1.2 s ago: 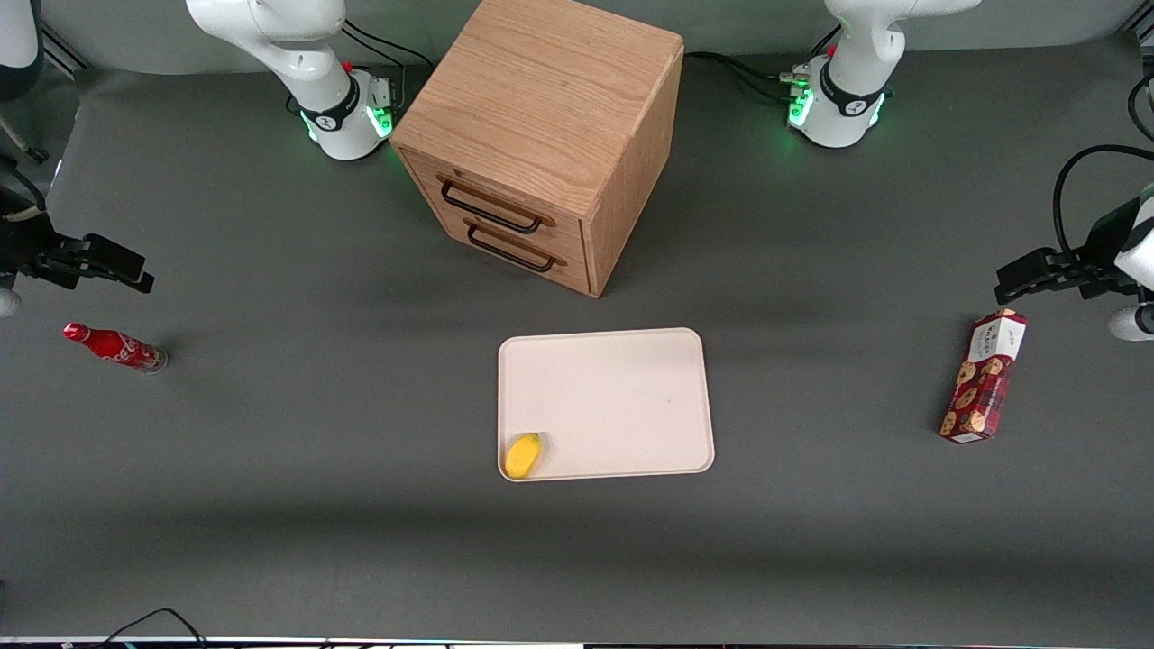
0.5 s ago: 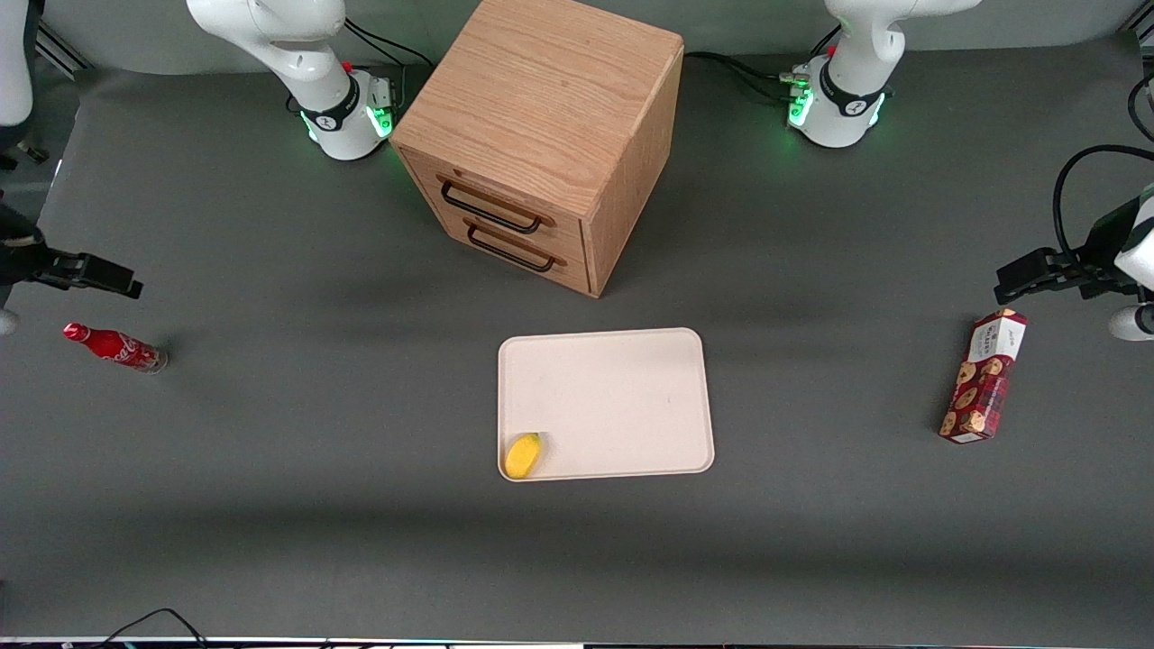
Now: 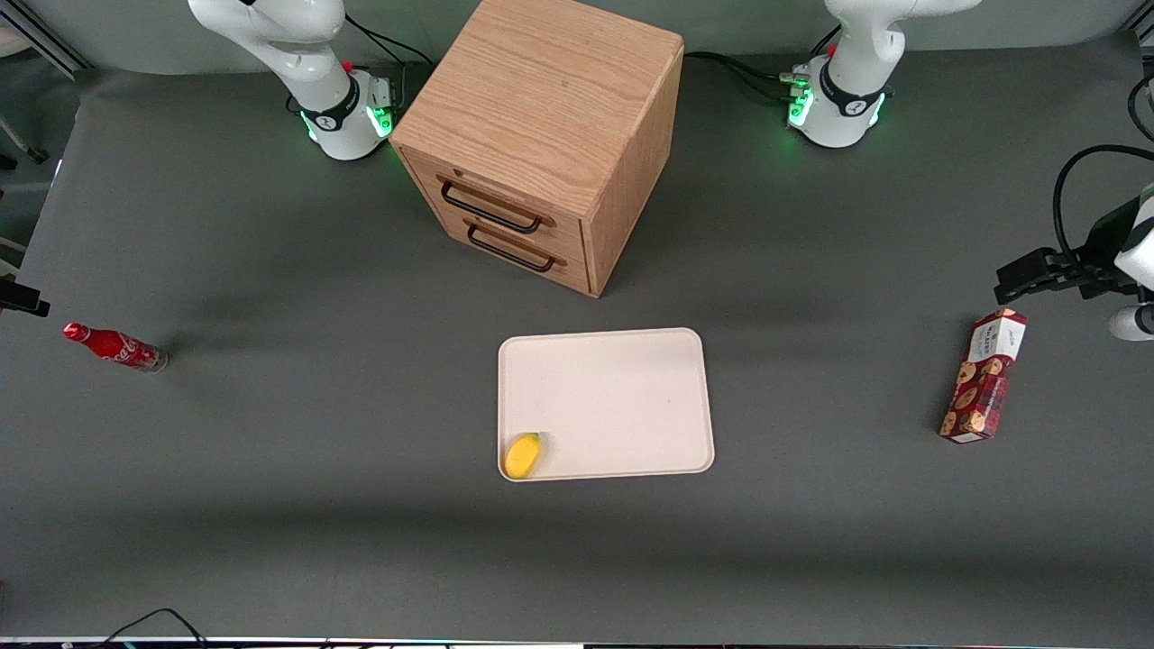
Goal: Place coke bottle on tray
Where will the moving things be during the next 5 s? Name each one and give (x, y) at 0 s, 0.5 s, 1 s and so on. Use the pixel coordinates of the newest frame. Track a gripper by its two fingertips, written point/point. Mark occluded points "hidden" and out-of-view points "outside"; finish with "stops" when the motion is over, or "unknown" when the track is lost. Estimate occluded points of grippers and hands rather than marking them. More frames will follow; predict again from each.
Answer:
red coke bottle: (119, 348) (119, 348) (119, 348) (119, 348) (111, 353) (100, 360) (148, 356) (322, 352) (490, 362) (521, 372) (521, 373)
gripper: outside/(48, 311) (32, 325)/(85, 325) (53, 341)/(104, 340) (66, 339)/(115, 338) (87, 342)/(109, 341) (77, 354)/(96, 354) (29, 337)/(55, 337) (314, 333)/(336, 338) (491, 342)/(511, 349) (503, 366)/(521, 372) (491, 364)/(529, 373)

